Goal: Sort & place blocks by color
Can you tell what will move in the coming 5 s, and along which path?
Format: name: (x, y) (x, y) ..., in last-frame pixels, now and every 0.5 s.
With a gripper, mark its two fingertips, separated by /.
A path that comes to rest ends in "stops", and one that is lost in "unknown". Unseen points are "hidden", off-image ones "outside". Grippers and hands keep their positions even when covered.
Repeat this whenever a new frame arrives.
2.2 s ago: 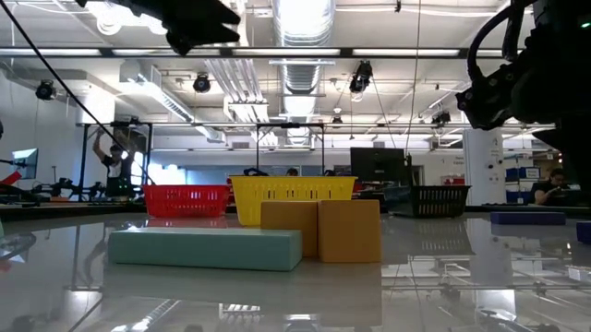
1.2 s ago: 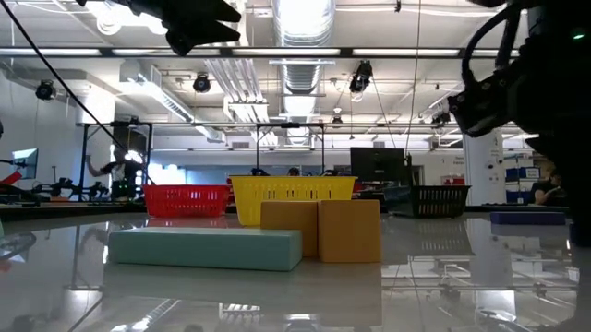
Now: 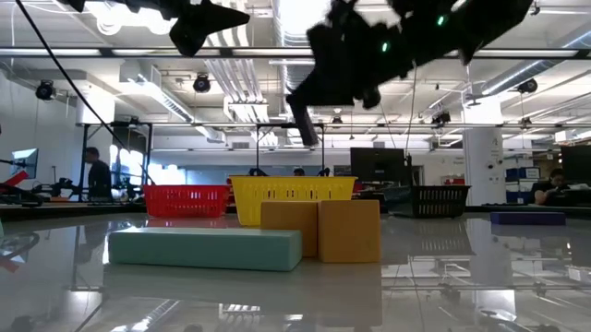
orange cube: (349, 231) (349, 231) (349, 231) (349, 231) (349, 231) (349, 231) (347, 230) (353, 219) (390, 160) (412, 102) (422, 148)
robot's left gripper: (246, 17)/outside (245, 21)/(244, 0) (241, 40)/(240, 20) (240, 45)/(238, 24) (243, 53)/(242, 33) stops
robot's right gripper: (300, 105)/(305, 107) (304, 140)/(311, 140) (303, 140)/(313, 140) (321, 104)/(329, 109) (372, 87)/(363, 101) (398, 112)/(375, 129) (371, 186)/(352, 183) (355, 214)/(348, 209) (414, 137)/(402, 139) (407, 96)/(410, 96) (412, 153)/(418, 152)

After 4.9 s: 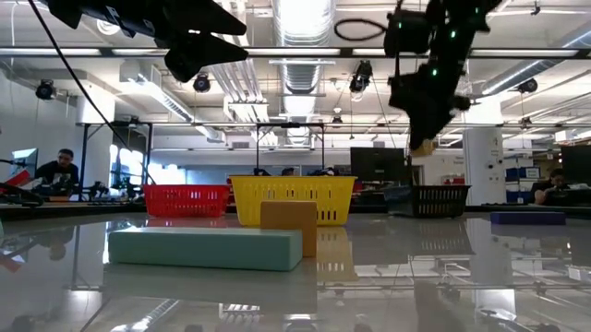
teal triangular block: (1, 228) (1, 228) (1, 228) (1, 228) (1, 228) (1, 228) (1, 228) (1, 226) (2, 222) (18, 203) (101, 145)
robot's left gripper: (244, 53)/(242, 33) (244, 53)/(243, 32) (244, 53)/(243, 33) (233, 54)/(229, 28) (217, 103)/(216, 73) outside outside (5, 191)/outside (5, 208)/outside outside (137, 126)/(123, 124)
robot's right gripper: (417, 143)/(423, 141) (408, 175)/(415, 174) (399, 178)/(409, 175) (384, 133)/(391, 134) (350, 91)/(354, 94) (341, 81)/(344, 84) (340, 81)/(343, 84) (343, 85)/(346, 87) (344, 87)/(346, 89) (347, 91)/(349, 93) (353, 96)/(356, 98)

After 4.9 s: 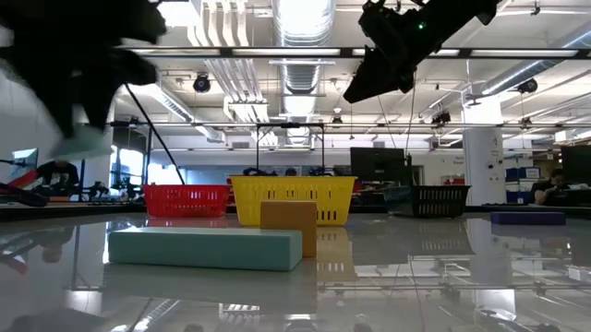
teal triangular block: (81, 143) (179, 155) (181, 166) hidden hidden hidden hidden hidden hidden hidden hidden
robot's left gripper: (100, 135)/(80, 133) (178, 145)/(178, 147) (176, 160)/(178, 162) (177, 159)/(179, 162) (182, 140)/(186, 142) (218, 96)/(222, 88) (233, 81)/(234, 67) (235, 71)/(236, 58) stops
robot's right gripper: (351, 95)/(354, 97) (364, 104)/(366, 105) (369, 109)/(371, 110) (369, 109)/(372, 111) (370, 110)/(372, 111) (371, 111)/(374, 113) (374, 115)/(376, 117) (435, 118)/(436, 121) (531, 167)/(526, 166) (525, 191)/(513, 186) (504, 201)/(498, 196)

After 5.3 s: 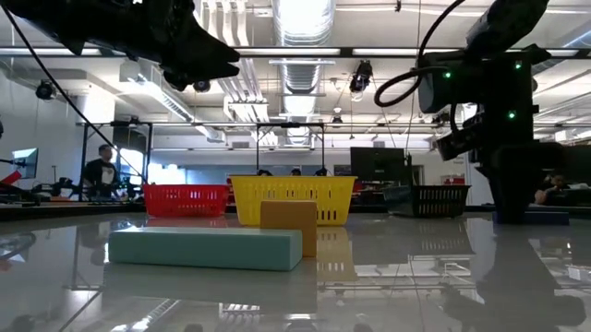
purple rectangular block: (531, 219) (462, 181) (392, 144) (337, 114) hidden hidden hidden hidden hidden hidden hidden
robot's left gripper: (236, 69)/(236, 58) (236, 70)/(236, 59) (235, 70)/(236, 59) (235, 71)/(236, 60) (234, 75)/(234, 64) (234, 76)/(234, 62) (224, 56)/(215, 31) (211, 85)/(191, 58) (215, 96)/(196, 70) (214, 96)/(195, 69) (215, 86)/(195, 59)
robot's right gripper: (513, 218)/(506, 212) (501, 205)/(499, 203) (403, 147)/(404, 148) (323, 108)/(324, 111) (305, 148)/(309, 151) (319, 111)/(321, 118) (345, 73)/(341, 81) (365, 83)/(357, 91) (323, 147)/(311, 152) (304, 211)/(299, 203) (309, 207)/(305, 203)

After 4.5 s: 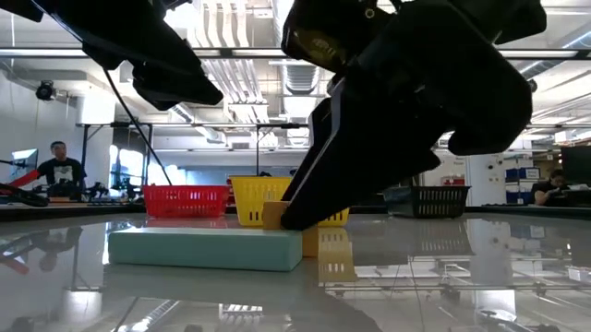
orange cube: (291, 229) (299, 226) (348, 207) (396, 188) (416, 181) hidden hidden hidden hidden hidden hidden
robot's left gripper: (214, 96)/(195, 69) (215, 86)/(195, 59) (220, 5)/outside (211, 9)/outside (210, 14)/(198, 1) (208, 18)/(197, 3) (210, 30)/(199, 15) (211, 91)/(190, 69) (220, 177)/(189, 168) (226, 195)/(194, 182) (237, 237)/(201, 238)
robot's right gripper: (304, 211)/(299, 203) (309, 207)/(305, 203) (372, 118)/(373, 112) (407, 168)/(414, 167) (407, 171)/(419, 170) (395, 148)/(406, 149) (381, 67)/(385, 81) outside/(357, 2) outside outside outside

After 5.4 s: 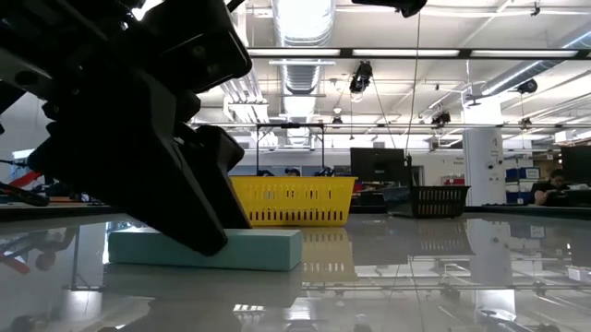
long teal block: (205, 249) (206, 198) (206, 126) (206, 123) hidden hidden hidden hidden hidden hidden hidden
robot's left gripper: (240, 238)/(214, 239) (228, 200)/(213, 198) (224, 111)/(217, 108) (211, 131)/(208, 133) (196, 169)/(194, 169) (195, 179)/(194, 180) (202, 164)/(202, 165) (225, 89)/(224, 82) (237, 50)/(234, 38) (257, 46)/(254, 33) (256, 46)/(254, 32)
robot's right gripper: outside/(356, 1) outside/(357, 2) outside/(357, 4) outside/(358, 5) outside/(357, 4) outside/(358, 6) (364, 2)/(361, 12) (368, 11)/(365, 22) (425, 77)/(423, 93) outside outside

